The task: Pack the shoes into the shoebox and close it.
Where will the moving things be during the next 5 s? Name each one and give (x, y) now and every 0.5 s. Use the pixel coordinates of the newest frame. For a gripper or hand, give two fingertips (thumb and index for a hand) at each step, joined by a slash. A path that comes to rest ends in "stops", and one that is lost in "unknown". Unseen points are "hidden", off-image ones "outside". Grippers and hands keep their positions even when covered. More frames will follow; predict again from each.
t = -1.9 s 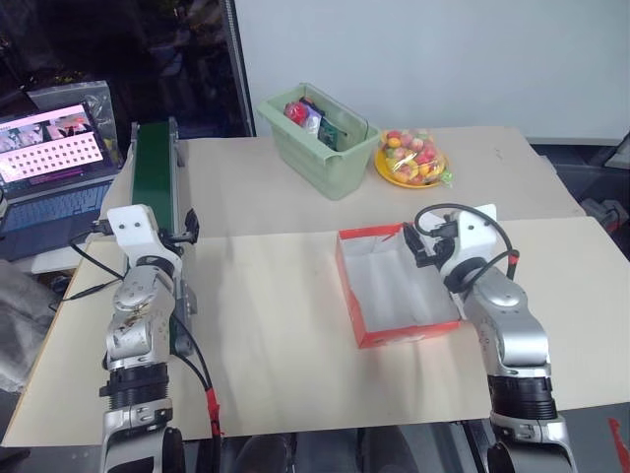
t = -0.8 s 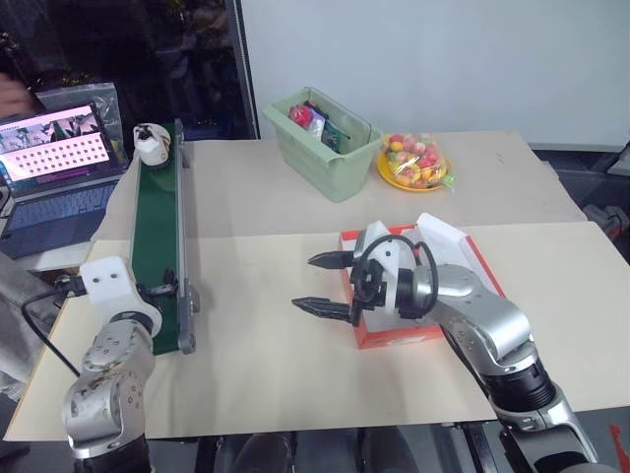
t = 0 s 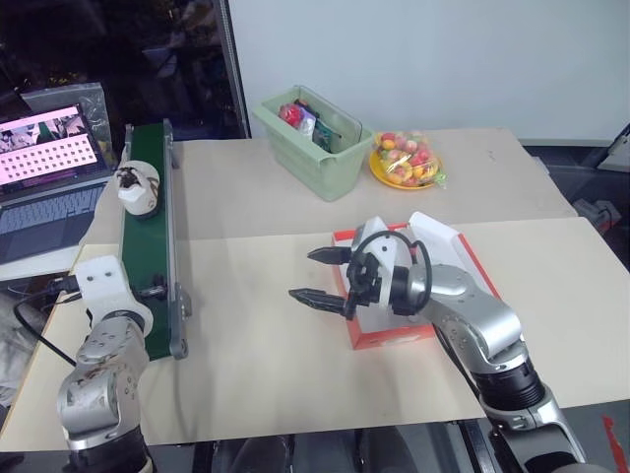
white shoe with brown laces: (139, 187) (135, 221) (128, 229) (121, 236) (253, 183) (297, 180) (315, 171) (334, 162) (363, 172) (390, 236) (399, 271)
left gripper: (100, 275)/(159, 275) (97, 276)/(156, 276) (98, 257)/(149, 259) (98, 238)/(142, 241) (239, 178)/(283, 185) (280, 183)/(319, 196) (278, 188)/(315, 204) (274, 191)/(310, 209) (278, 228)/(304, 258) (302, 256)/(321, 292) (305, 255)/(324, 290)
right gripper: (288, 292)/(306, 255) (287, 289)/(306, 252) (286, 281)/(306, 246) (285, 274)/(306, 239) (311, 180)/(321, 200) (302, 169)/(309, 199) (314, 165)/(320, 190) (334, 158)/(338, 177) (362, 173)/(367, 187) (386, 233)/(391, 242) (387, 250)/(395, 248)

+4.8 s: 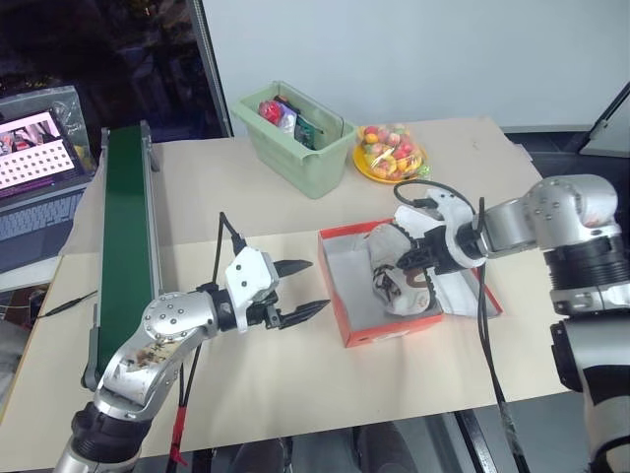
white shoe with brown laces: hidden hidden hidden hidden (52, 102) (129, 139) (129, 163) (128, 195) (126, 227) (128, 250) (142, 216)
left gripper: (313, 263)/(330, 301) (293, 242)/(316, 274) (273, 220)/(302, 248) (174, 219)/(219, 228) (98, 251)/(156, 247) (92, 255)/(149, 251) (96, 254)/(154, 252) (99, 255)/(155, 253) (101, 255)/(157, 253) (102, 261)/(148, 260) (116, 229)/(152, 229)
right gripper: (396, 264)/(401, 271) (373, 230)/(388, 214) (351, 195)/(375, 156) (310, 233)/(337, 198) (288, 284)/(312, 246) (289, 288)/(311, 249) (291, 292)/(313, 254) (292, 293)/(313, 256) (292, 295)/(314, 259) (293, 292)/(315, 256) (299, 272)/(323, 243)
human hand: outside outside outside outside (56, 93)/(72, 103) (102, 120)/(116, 126) outside outside outside outside outside

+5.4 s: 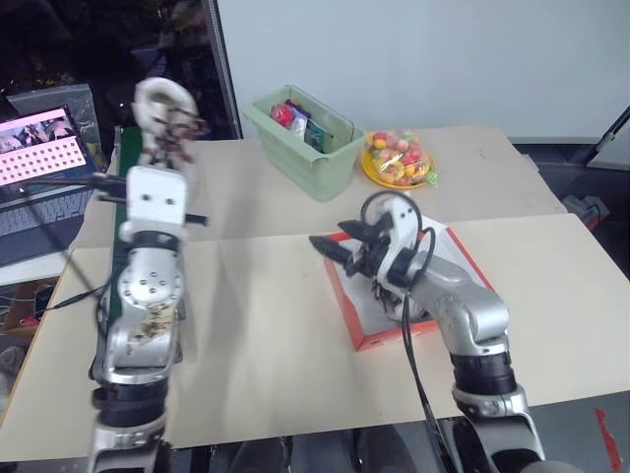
white shoe with brown laces: (165, 131) (271, 204) (313, 219) (315, 211) (317, 206) (336, 210) (362, 232) (358, 272) (345, 281) (345, 276) (345, 276)
red shoebox with hinged lid: (409, 279) (400, 279) (400, 279) (400, 279) (400, 279) (400, 279) (400, 279) (396, 280) (393, 278) (398, 275) (400, 275)
left gripper: (146, 155)/(181, 158) (239, 204)/(267, 211) (288, 224)/(311, 227) (291, 214)/(314, 220) (291, 207)/(316, 216) (289, 231)/(310, 247) (290, 273)/(304, 296) (303, 276)/(315, 301) (303, 273)/(316, 300) (306, 271)/(320, 298) (311, 273)/(323, 300)
right gripper: (309, 237)/(338, 224) (323, 201)/(337, 223) (318, 201)/(328, 224) (318, 201)/(327, 219) (319, 204)/(327, 216) (337, 207)/(345, 217) (363, 225)/(369, 232) (358, 263)/(363, 268) (344, 274)/(349, 277) (356, 236)/(361, 240) (397, 275)/(401, 278)

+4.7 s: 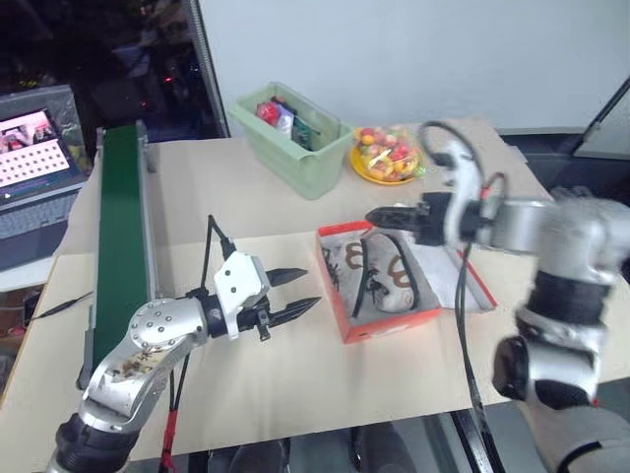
white shoe with brown laces: (389, 272) (389, 272) (385, 271) (384, 267) (381, 262) hidden hidden hidden hidden hidden hidden
white shoe with brown laces: (345, 276) (345, 276) (341, 275) (342, 274) (337, 269) (323, 279) hidden hidden hidden hidden hidden
red shoebox with hinged lid: (400, 275) (400, 275) (395, 274) (391, 270) (397, 252) (360, 261) (330, 275) (328, 281) (327, 287) stops
left gripper: (308, 271)/(322, 298) (312, 274)/(324, 301) (315, 274)/(325, 302) (314, 272)/(324, 300) (312, 272)/(322, 300) (312, 272)/(322, 301) (290, 271)/(299, 299) (273, 277)/(282, 304) (273, 279)/(282, 307) (246, 247)/(261, 264) (191, 204)/(218, 205)
right gripper: (365, 216)/(369, 220) (419, 315)/(423, 318) (436, 327)/(440, 326) (435, 291)/(440, 288) (434, 260)/(440, 258) (385, 259)/(389, 261) (345, 262)/(348, 267) (311, 269)/(314, 270) (293, 283)/(296, 282) (343, 263)/(346, 263) (429, 236)/(433, 236)

